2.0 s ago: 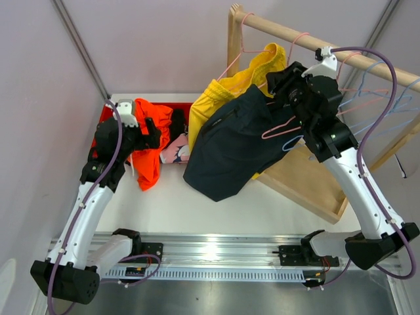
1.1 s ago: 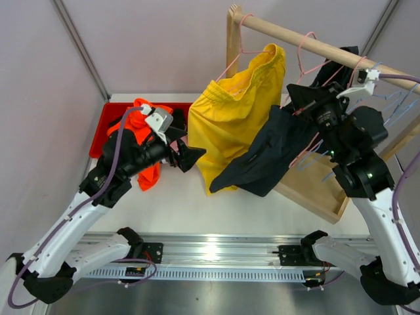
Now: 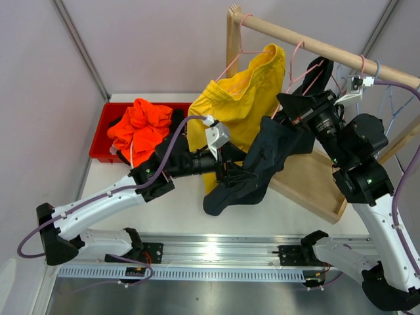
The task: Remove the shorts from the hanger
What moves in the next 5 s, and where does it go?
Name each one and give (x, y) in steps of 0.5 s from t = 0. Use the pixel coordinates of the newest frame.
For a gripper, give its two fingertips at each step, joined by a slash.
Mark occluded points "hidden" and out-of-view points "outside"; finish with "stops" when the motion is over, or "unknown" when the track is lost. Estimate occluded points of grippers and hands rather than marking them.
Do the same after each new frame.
dark navy shorts: (269, 148) (279, 148) (280, 157) (284, 155) (288, 167) (281, 169) (274, 172) (265, 175) (239, 187) (197, 180) (153, 173)
yellow shorts: (233, 119) (233, 119) (233, 119) (233, 119) (233, 119) (233, 119) (233, 119) (232, 119) (228, 120) (228, 121) (224, 126)
pink wire hanger: (295, 89) (299, 91) (297, 93) (297, 94) (298, 93) (293, 95) (290, 96) (283, 93) (284, 89) (288, 95) (294, 104)
robot's left gripper: (251, 158)/(257, 175) (254, 172)/(254, 173) (242, 193)/(242, 194) (243, 203)/(243, 203) (243, 227)/(243, 227) (271, 185)/(271, 185) (262, 146)/(262, 146) (238, 177)/(238, 177) (201, 178)/(201, 178) (162, 147)/(162, 147) (136, 114)/(136, 114)
robot's right gripper: (280, 95)/(280, 95) (282, 96)/(282, 96) (286, 94)/(286, 94) (287, 94)/(287, 94) (290, 79)/(291, 79) (280, 92)/(280, 92) (291, 89)/(291, 89) (281, 79)/(281, 79) (285, 74)/(285, 74) (283, 83)/(283, 83) (289, 93)/(289, 93)

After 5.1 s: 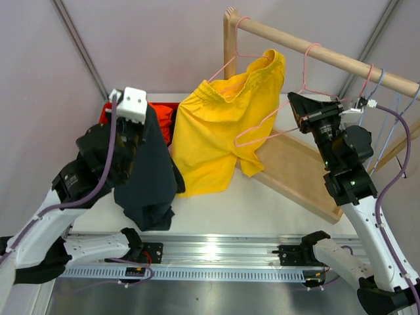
dark navy shorts: (146, 172) (131, 128) (130, 128) (134, 134) stops
pink wire hanger: (295, 106) (307, 95) (308, 98) (286, 87) (257, 73) (254, 73) (253, 73) (253, 73) (252, 71) (252, 70) (255, 77)
robot's left gripper: (133, 109)/(133, 109) (59, 27)/(59, 27) (101, 68)/(101, 68) (104, 111)/(129, 103) (108, 126)/(133, 118) (115, 135)/(139, 128) (121, 138)/(145, 133) (122, 138)/(146, 133) (124, 138)/(147, 134) (126, 139)/(149, 134) (130, 137)/(154, 135)
robot's right gripper: (290, 95)/(290, 95) (278, 136)/(287, 149) (280, 155)/(291, 155) (275, 124)/(279, 107) (235, 121)/(238, 107) (282, 164)/(285, 143) (220, 72)/(232, 63) (206, 69)/(224, 69) (216, 67)/(234, 70) (206, 59)/(221, 63) (217, 71)/(217, 71)

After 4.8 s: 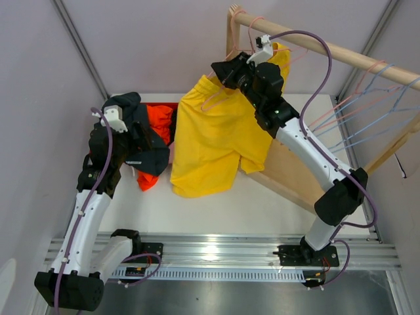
yellow shorts: (225, 126) (237, 128) (257, 135) (259, 138) (251, 139) (245, 148) (247, 155) (248, 155) (240, 159) (206, 177) (192, 159)
pink wire hanger: (253, 70) (259, 89) (293, 96) (299, 97) (299, 98) (303, 97) (304, 92) (299, 89) stops
pink wire hanger: (238, 62) (244, 66) (271, 73) (276, 74) (278, 75) (279, 76) (274, 78) (265, 82) (274, 64) (276, 65) (287, 82)
robot's left gripper: (126, 138)/(150, 135) (148, 129)/(171, 137) (168, 126)/(186, 142) (205, 137)/(216, 159) (219, 135)/(219, 135) (204, 176)/(204, 176) (223, 170)/(223, 170) (238, 133)/(238, 133) (211, 144)/(211, 144) (173, 146)/(173, 146) (160, 116)/(160, 116)
robot's right gripper: (214, 65)/(215, 66) (220, 76)/(220, 76) (248, 83)/(248, 83) (248, 83)/(248, 83) (251, 84)/(251, 84) (261, 71)/(261, 71) (252, 70)/(252, 70) (242, 78)/(242, 78) (255, 57)/(255, 57) (258, 56)/(258, 56) (265, 63)/(262, 84)

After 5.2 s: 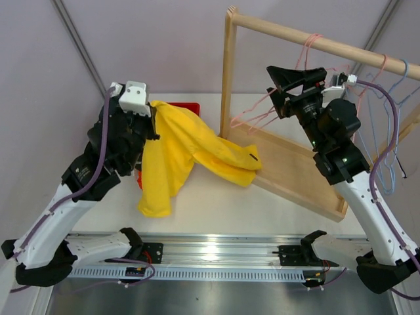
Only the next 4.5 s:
yellow shorts: (187, 152) (164, 128) (147, 120) (158, 135) (156, 134) (152, 131) stops
robot's left gripper: (154, 108)/(154, 108) (120, 63)/(120, 63) (91, 27)/(91, 27) (131, 92)/(144, 90) (112, 77)/(140, 72) (121, 146)/(146, 147) (118, 165)/(143, 165) stops
robot's right gripper: (270, 68)/(270, 88) (288, 96)/(295, 114) (294, 138)/(302, 148) (291, 162)/(299, 162) (290, 168)/(301, 170) (283, 178)/(299, 178) (297, 179)/(316, 180) (290, 172)/(313, 177) stops

